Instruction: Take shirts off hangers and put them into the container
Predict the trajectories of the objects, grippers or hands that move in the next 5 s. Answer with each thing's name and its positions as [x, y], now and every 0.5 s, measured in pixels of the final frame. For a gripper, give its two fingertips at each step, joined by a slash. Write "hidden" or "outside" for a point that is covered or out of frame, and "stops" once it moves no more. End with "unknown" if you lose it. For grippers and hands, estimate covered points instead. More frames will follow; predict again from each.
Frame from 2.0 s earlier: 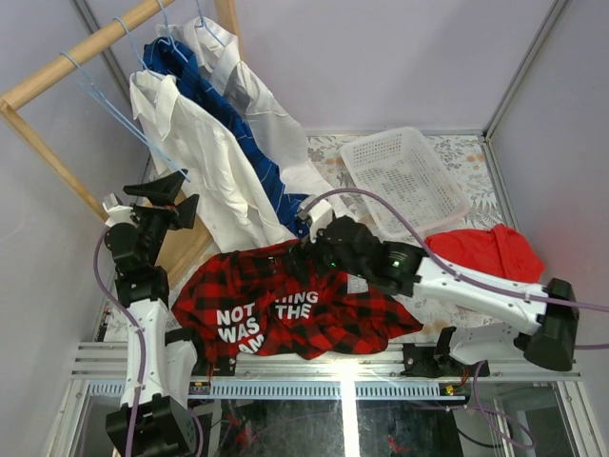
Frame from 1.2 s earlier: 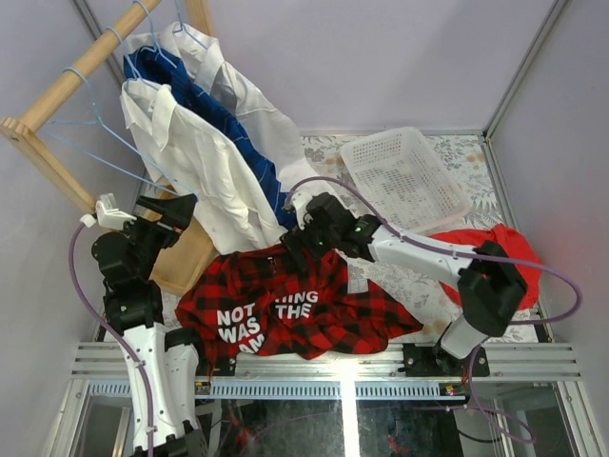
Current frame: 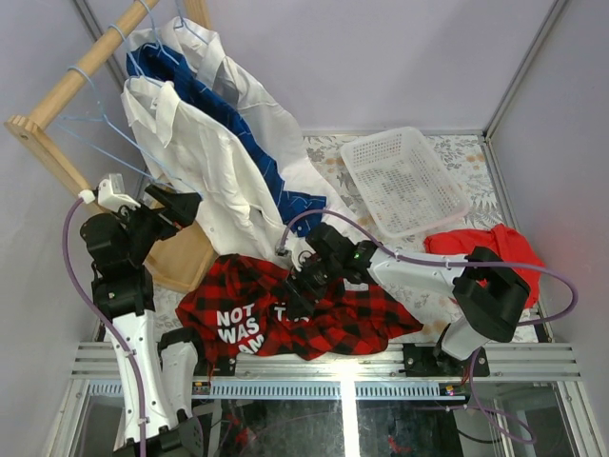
light blue wire hanger: [113, 142] [107, 141] [108, 137] [107, 145] [110, 144] [120, 145] [127, 145] [124, 147] [124, 147] [124, 147] [119, 144]
robot's left gripper: [177, 206]/[200, 194] [165, 201]/[193, 190] [167, 192]/[198, 184] [168, 205]/[200, 191] [175, 200]/[205, 187] [183, 192]/[210, 180] [186, 193]/[207, 181] [177, 213]/[199, 204] [180, 249]/[202, 230] [140, 245]/[163, 216] [114, 233]/[143, 203]

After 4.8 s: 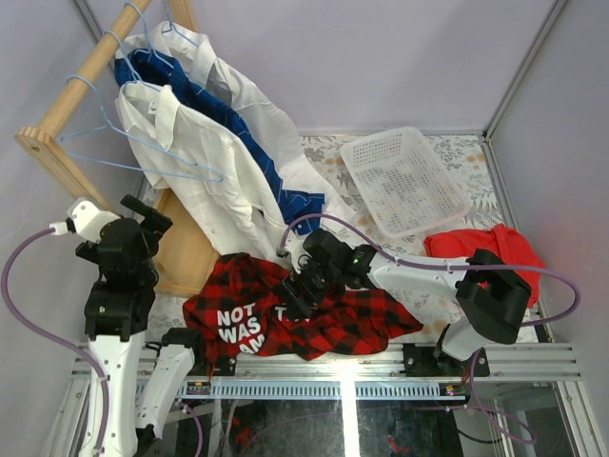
red and black plaid shirt: [287, 312] [286, 313] [285, 312] [285, 311] [281, 312] [277, 313] [288, 312] [340, 276] [364, 233] [390, 183] [394, 176]
light blue wire hanger: [124, 147] [110, 137] stops
white collared shirt: [207, 179] [207, 181] [208, 181] [210, 182] [210, 183] [211, 184] [214, 186] stops
robot's left gripper: [123, 239]/[150, 209] [94, 229]/[122, 197] [113, 228]/[139, 199] [115, 232]/[140, 202] [128, 230]/[156, 206] [157, 231]/[181, 212] [155, 239]/[180, 219] [157, 242]/[183, 223] [164, 247]/[189, 229] stops
robot's right gripper: [288, 318]/[301, 297] [292, 332]/[303, 309] [295, 330]/[310, 305] [291, 335]/[306, 307] [290, 335]/[305, 308] [285, 322]/[292, 312] [306, 309]/[306, 309] [384, 252]/[385, 251] [404, 192]/[405, 192] [422, 85]/[423, 85] [399, 199]/[399, 199]

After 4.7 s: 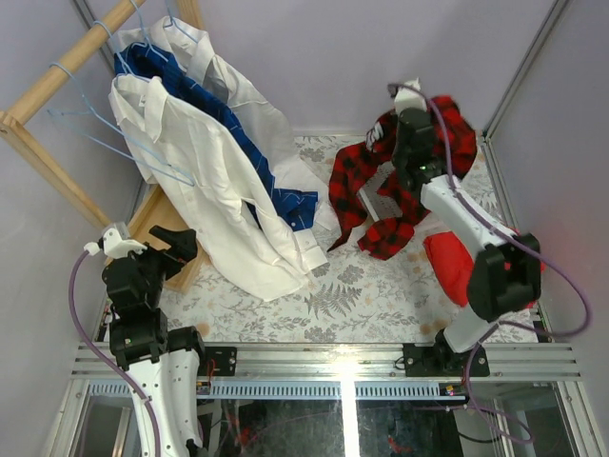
red and black plaid shirt: [398, 171] [390, 180] [383, 190] [379, 195] stops
robot's right gripper: [424, 118]/[425, 118] [387, 197]/[409, 190] [390, 182]/[424, 182] [380, 242]/[405, 245] [388, 229]/[393, 229] [390, 213]/[394, 213] [393, 216]/[424, 218] [377, 252]/[398, 254] [384, 241]/[385, 241] [393, 219]/[393, 219] [378, 180]/[409, 178]

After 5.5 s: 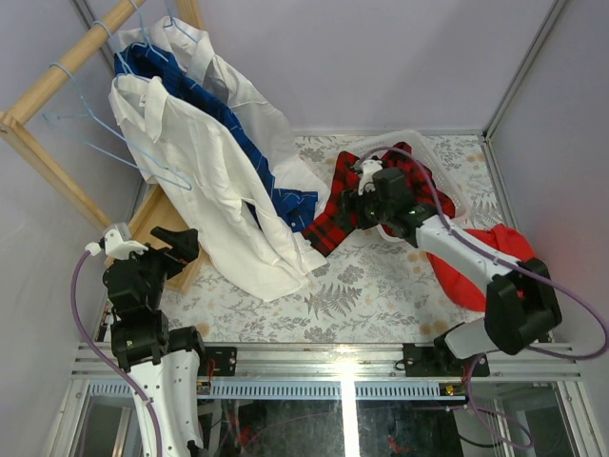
red and black plaid shirt: [379, 194] [379, 194] [379, 194] [379, 194] [383, 192] [391, 187] [394, 185] [396, 185] stops
robot's right gripper: [334, 223]/[356, 215] [319, 239]/[342, 229] [342, 217]/[342, 216] [319, 217]/[344, 205] [321, 231]/[343, 218] [343, 204]/[343, 204] [399, 155]/[400, 155] [378, 170]/[406, 164] [332, 161]/[356, 152] [245, 166]/[266, 143] [196, 154]/[213, 133]

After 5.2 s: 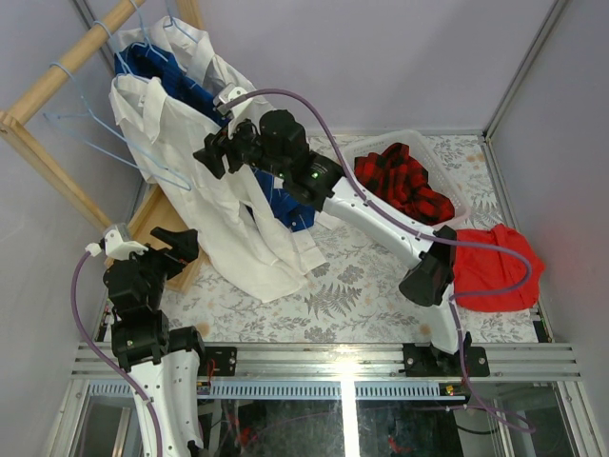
white collared shirt: [215, 189] [212, 193] [208, 197] [211, 202] [209, 199] [205, 193] [204, 193] [215, 195] [248, 218] [278, 256] [278, 261]
light blue wire hanger: [149, 91] [144, 96] [139, 101] [140, 105] [138, 98] [136, 92] [133, 93] [161, 99] [227, 149] [284, 221] [277, 231]
robot's left gripper: [169, 247]/[194, 230] [169, 247]/[194, 230] [169, 247]/[194, 230] [169, 247]/[194, 230] [169, 247]/[194, 230] [169, 247]/[194, 230] [169, 247]/[194, 230] [169, 247]/[194, 230] [169, 247]/[194, 230] [192, 240]/[213, 227] [227, 237]/[241, 231]
robot's right gripper: [193, 154]/[211, 134] [203, 137]/[203, 137] [195, 139]/[195, 139] [186, 166]/[204, 146] [189, 142]/[189, 142] [180, 130]/[180, 130] [181, 130]/[181, 130] [199, 122]/[199, 122] [285, 192]/[285, 192] [339, 247]/[339, 247] [326, 263]/[326, 263]

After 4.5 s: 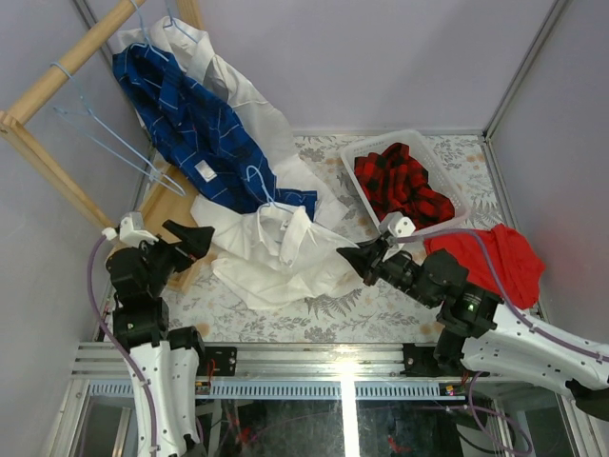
white collared shirt: [278, 255] [278, 261] [278, 267] [279, 268] [281, 270] [282, 271] [279, 272] [276, 272] [274, 270] [270, 269] [268, 272]
light blue wire hanger: [285, 220] [277, 231] [269, 241] [265, 244] [262, 246] [258, 249] [255, 253] [253, 255] [246, 254] [237, 254] [240, 256]
robot's left gripper: [190, 240]/[211, 227] [223, 237]/[238, 230] [246, 220]/[259, 218] [260, 219]/[261, 218] [249, 216]/[249, 216] [246, 226]/[246, 226] [246, 238]/[246, 238] [245, 233]/[245, 233] [220, 231]/[220, 231] [225, 235]/[225, 235] [225, 236]/[225, 236]
robot's right gripper: [338, 247]/[338, 247] [326, 264]/[326, 264] [324, 264]/[324, 264] [327, 267]/[327, 267] [309, 253]/[336, 226] [279, 254]/[298, 237] [289, 273]/[289, 273] [294, 262]/[295, 262] [330, 249]/[341, 243] [319, 252]/[340, 239] [317, 262]/[320, 260]

